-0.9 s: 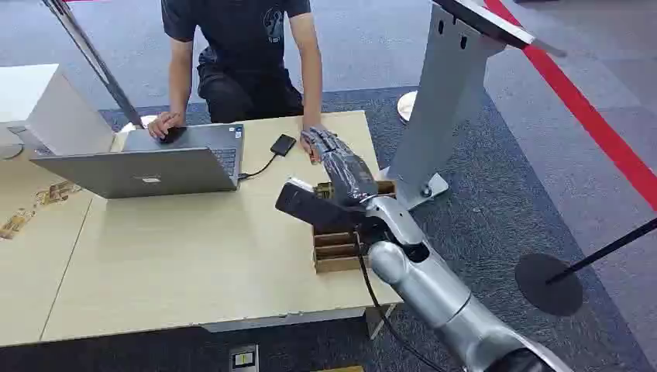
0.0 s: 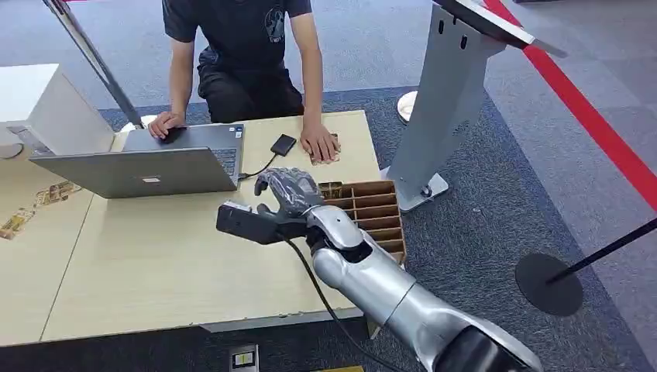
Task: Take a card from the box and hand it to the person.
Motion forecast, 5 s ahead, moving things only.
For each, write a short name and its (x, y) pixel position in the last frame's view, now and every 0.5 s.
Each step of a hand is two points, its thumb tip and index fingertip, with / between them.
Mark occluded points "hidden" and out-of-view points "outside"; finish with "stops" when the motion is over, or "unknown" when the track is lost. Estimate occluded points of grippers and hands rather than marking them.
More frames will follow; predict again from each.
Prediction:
five-fingered robot hand: (261, 208)/(257, 193) (272, 192)/(266, 163) (281, 192)/(276, 170) (292, 195)/(286, 174) (298, 197)/(293, 175) (305, 197)/(300, 175) (313, 195)/(309, 174) (323, 192)/(321, 172) (329, 189)/(327, 177) (330, 188)/(328, 181) (328, 183)/(327, 176)

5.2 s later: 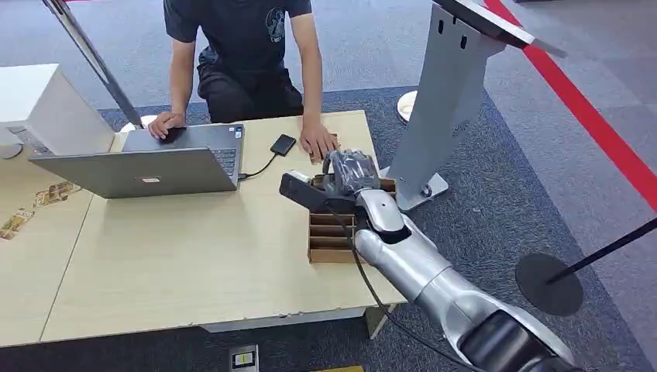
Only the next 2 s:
human hand on the left: (177, 124)/(165, 135) (177, 124)/(165, 135) (194, 113)/(186, 122) (253, 123)/(244, 137) (301, 163)/(284, 187)

